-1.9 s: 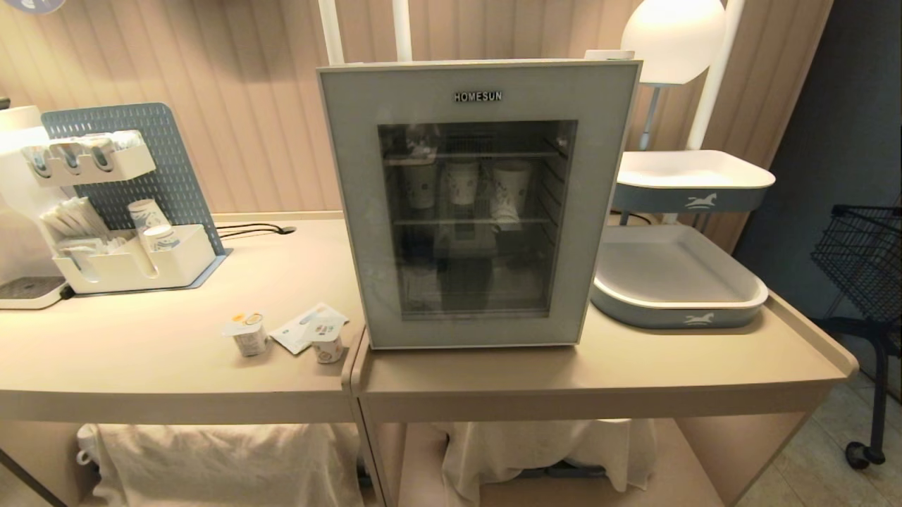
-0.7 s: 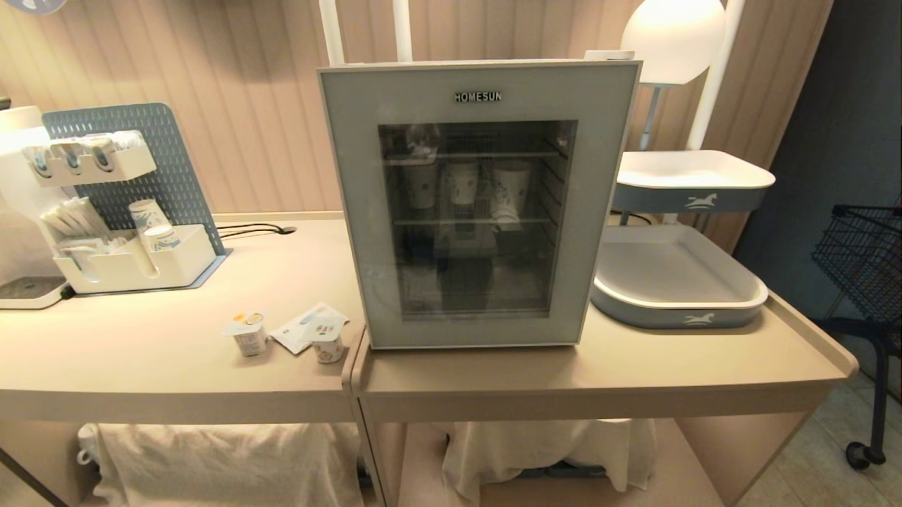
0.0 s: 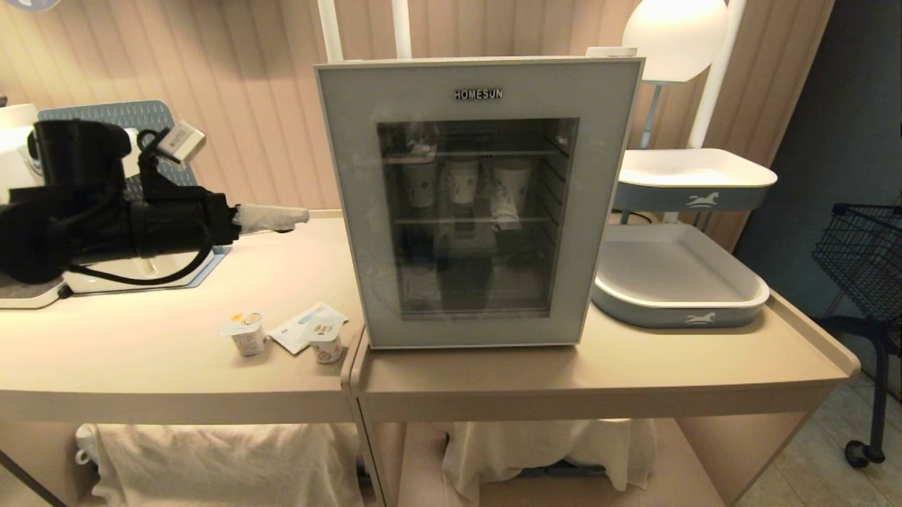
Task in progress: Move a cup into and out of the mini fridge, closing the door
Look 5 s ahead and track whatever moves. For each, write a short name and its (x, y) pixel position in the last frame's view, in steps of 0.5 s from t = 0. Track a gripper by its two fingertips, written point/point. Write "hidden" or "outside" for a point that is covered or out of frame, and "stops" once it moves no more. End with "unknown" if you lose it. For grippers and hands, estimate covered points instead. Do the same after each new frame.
mini fridge glass door: (476, 208) (476, 208) (476, 208) (476, 208) (476, 208) (476, 208) (476, 208) (482, 212) (488, 215) (492, 227) (498, 241)
robot's left gripper: (295, 217)/(310, 213) (329, 222)/(340, 229) (352, 236)/(364, 245) (357, 244)/(366, 249) (346, 248)/(354, 254) (340, 239)/(356, 242) (364, 245)/(380, 249) (380, 247)/(393, 246) (375, 265)/(385, 269) (356, 299)/(357, 319) (330, 330)/(339, 358)

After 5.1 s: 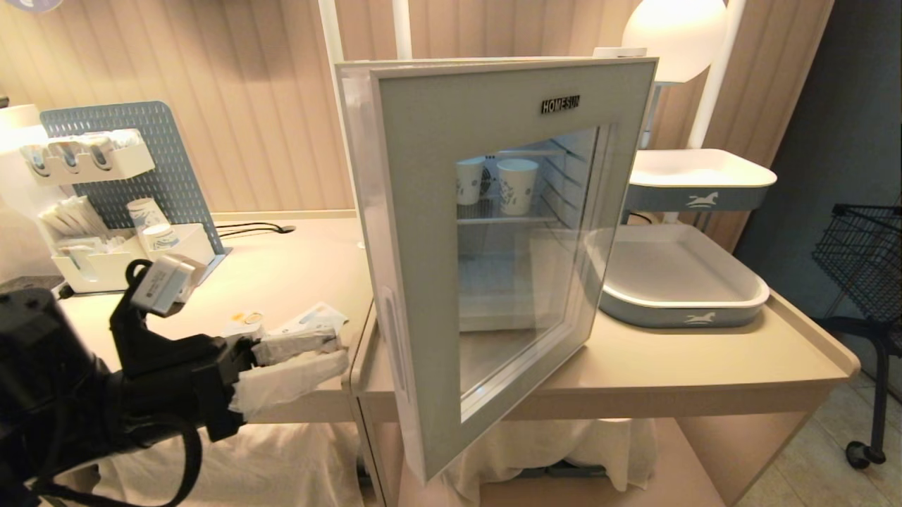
mini fridge glass door: (499, 242) (497, 242) (495, 238) (511, 251) (566, 263) (621, 274) (699, 275) (753, 275) (753, 275) (753, 275) (741, 264)
robot's left gripper: (338, 331)/(352, 360) (390, 349)/(424, 371) (393, 363)/(413, 376) (393, 387)/(394, 388) (417, 359)/(419, 360) (526, 402)/(528, 404) (457, 370)/(459, 371) (142, 246)/(144, 246) outside outside outside

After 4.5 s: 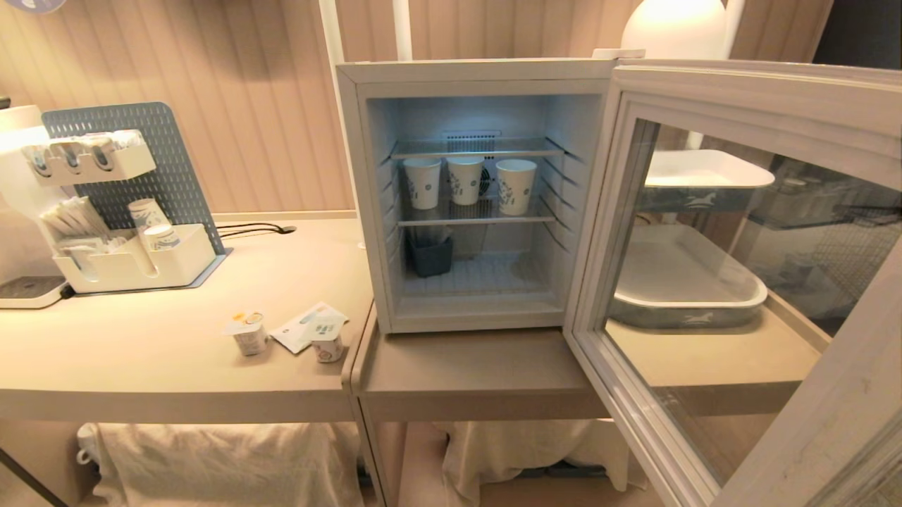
mini fridge glass door: (753, 275) (740, 263) (728, 252) (723, 248) (713, 238) (746, 231) (777, 228) (805, 226) (825, 227) (836, 232) (847, 237)
small white yogurt cup with dark lettering: (326, 344) (331, 331) (336, 318) (338, 313) (343, 303) (383, 299) (429, 297) (474, 295) (506, 298) (522, 306) (539, 315)

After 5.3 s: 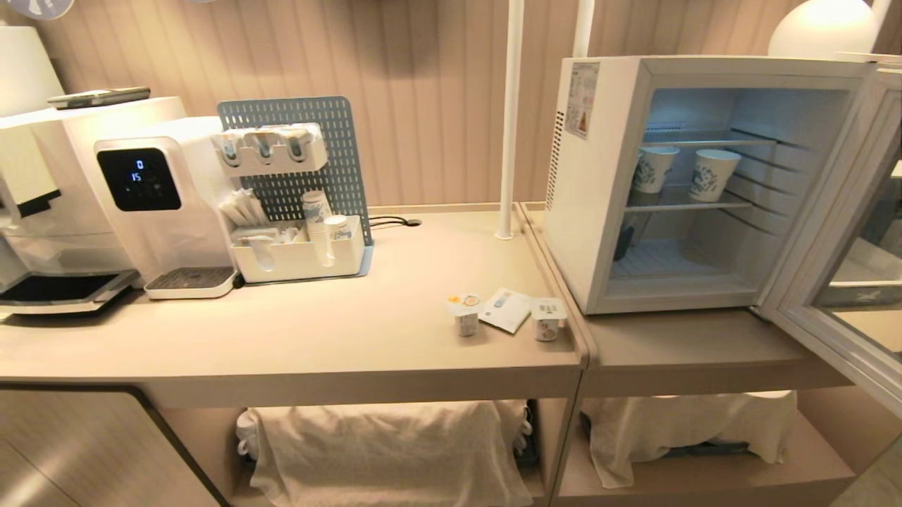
small white yogurt cup with dark lettering: (548, 320) (559, 322) (565, 324) (565, 324) (565, 324) (565, 324) (565, 324) (566, 323) (585, 304) hidden hidden
robot's right gripper: outside outside outside (729, 404)/(731, 403) (607, 371)/(613, 369) (565, 351)/(598, 340) (551, 339)/(592, 329) (545, 327)/(583, 318) (566, 313)/(580, 309) (650, 261)/(672, 259) outside

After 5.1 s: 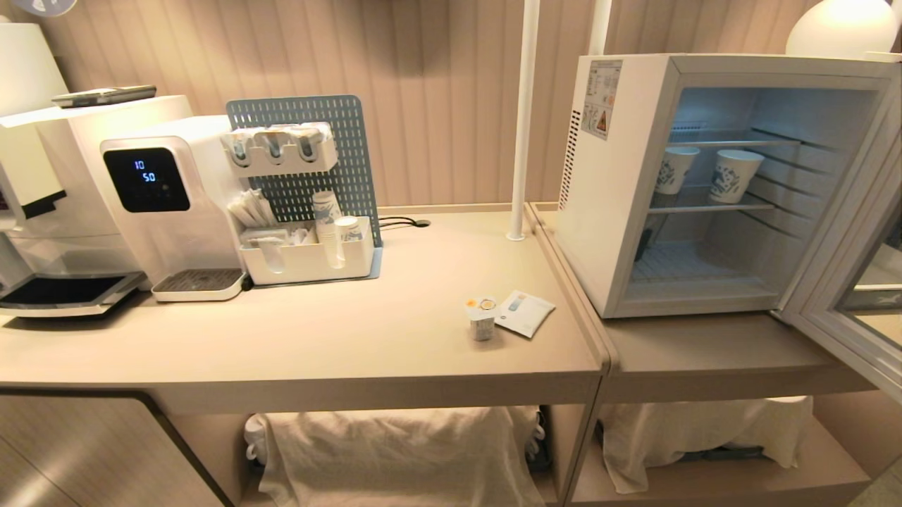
mini fridge glass door: (861, 244) (861, 244) (861, 244) (859, 281) (857, 319) stops
small white yogurt cup with dark lettering: hidden hidden hidden hidden hidden hidden hidden (865, 377) (763, 331) (677, 295) (650, 289)
robot's right gripper: outside outside outside outside outside outside outside outside (731, 326)/(753, 324) (653, 283)/(671, 284) (626, 300)/(656, 301)

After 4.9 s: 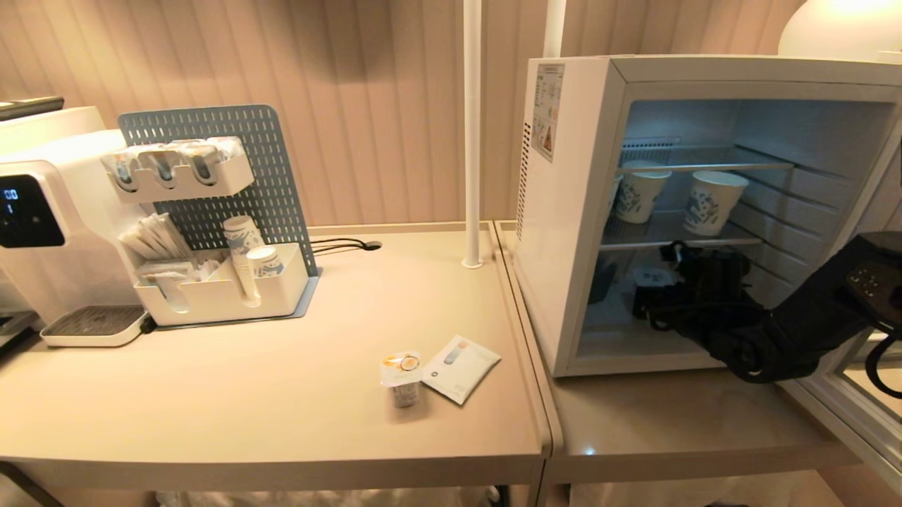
mini fridge glass door: (857, 324) (857, 324) (857, 324) (857, 324) (857, 324) (857, 324) (859, 326) (871, 341) (886, 354) (898, 361) hidden
small white yogurt cup with dark lettering: (651, 289) (648, 289) (646, 289) (645, 289) (645, 289) (645, 289) (651, 289) (692, 288) (736, 287) (782, 285) (798, 284)
robot's right gripper: (632, 296)/(654, 297) (626, 301)/(670, 302) (656, 293)/(717, 294) (827, 305)/(844, 304) outside stops

